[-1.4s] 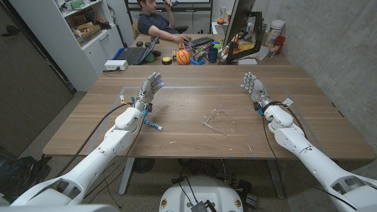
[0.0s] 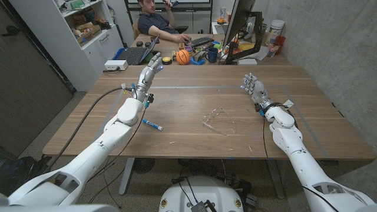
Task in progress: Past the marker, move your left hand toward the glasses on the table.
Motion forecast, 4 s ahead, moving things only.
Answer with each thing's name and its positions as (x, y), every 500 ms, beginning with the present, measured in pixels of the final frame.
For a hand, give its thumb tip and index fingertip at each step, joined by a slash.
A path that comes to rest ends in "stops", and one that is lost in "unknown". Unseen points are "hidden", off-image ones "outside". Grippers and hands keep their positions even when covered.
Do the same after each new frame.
left robot hand: (162, 68)/(160, 57) (177, 63)/(173, 51) (191, 58)/(186, 45) (206, 52)/(199, 39) (211, 66)/(211, 48) (217, 79)/(223, 58) (221, 91)/(227, 70) (222, 101)/(229, 81) (219, 109)/(227, 91)

